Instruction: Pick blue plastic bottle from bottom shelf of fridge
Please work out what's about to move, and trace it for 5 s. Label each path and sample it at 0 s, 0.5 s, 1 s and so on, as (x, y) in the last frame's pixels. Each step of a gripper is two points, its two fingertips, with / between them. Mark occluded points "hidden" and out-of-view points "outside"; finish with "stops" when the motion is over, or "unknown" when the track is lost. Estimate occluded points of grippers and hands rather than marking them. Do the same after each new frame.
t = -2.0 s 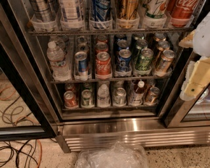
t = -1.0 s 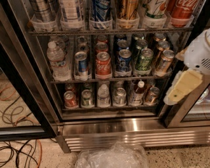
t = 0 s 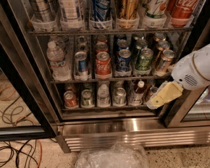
robot gripper with yellow fingers: (149, 106)/(168, 68) (135, 114)/(159, 84) (120, 128)/(145, 105) (119, 125)/(148, 108) (120, 122)/(151, 106) (116, 122)/(147, 110) (115, 119)/(146, 111) (114, 115)/(145, 107) (115, 112)/(146, 106) (116, 109)/(148, 105) (117, 107)/(148, 104)

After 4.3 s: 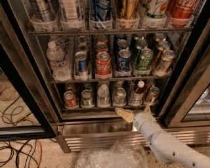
robot gripper with yellow fingers: (116, 110)/(148, 105) (117, 108)/(148, 104) (117, 106)/(149, 103) (118, 104)/(147, 102) (122, 102)/(142, 101) (122, 101)/(140, 101) (126, 100)/(138, 100) (127, 100)/(140, 100) (127, 100)/(142, 100) (126, 100)/(143, 101) (126, 99)/(145, 100)

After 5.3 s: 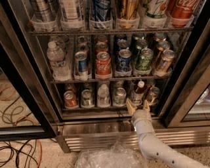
blue-labeled plastic bottle with white cap: (137, 93) (137, 93) (137, 93) (137, 93) (137, 93) (137, 93) (138, 93) (140, 92) (142, 92) stops
robot gripper with yellow fingers: (128, 99)/(146, 100) (127, 98)/(145, 98) (126, 97)/(144, 97) (126, 95)/(144, 96) (127, 95)/(144, 95) (128, 94)/(144, 95) (129, 94)/(144, 95) (131, 92)/(147, 94) (132, 92)/(149, 94) stops

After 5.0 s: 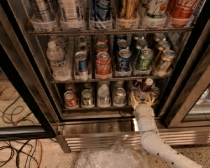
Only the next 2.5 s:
blue-labeled plastic bottle with white cap: (143, 92) (151, 92) (153, 92) (153, 94) (151, 99) (152, 99)
blue-labeled plastic bottle with white cap: (135, 87) (136, 91) (136, 92) (136, 93) stops
robot gripper with yellow fingers: (133, 93)/(150, 95) (141, 92)/(157, 96) (143, 93)/(159, 97) (142, 95)/(159, 99) (140, 100)/(157, 104) (140, 101)/(158, 105)

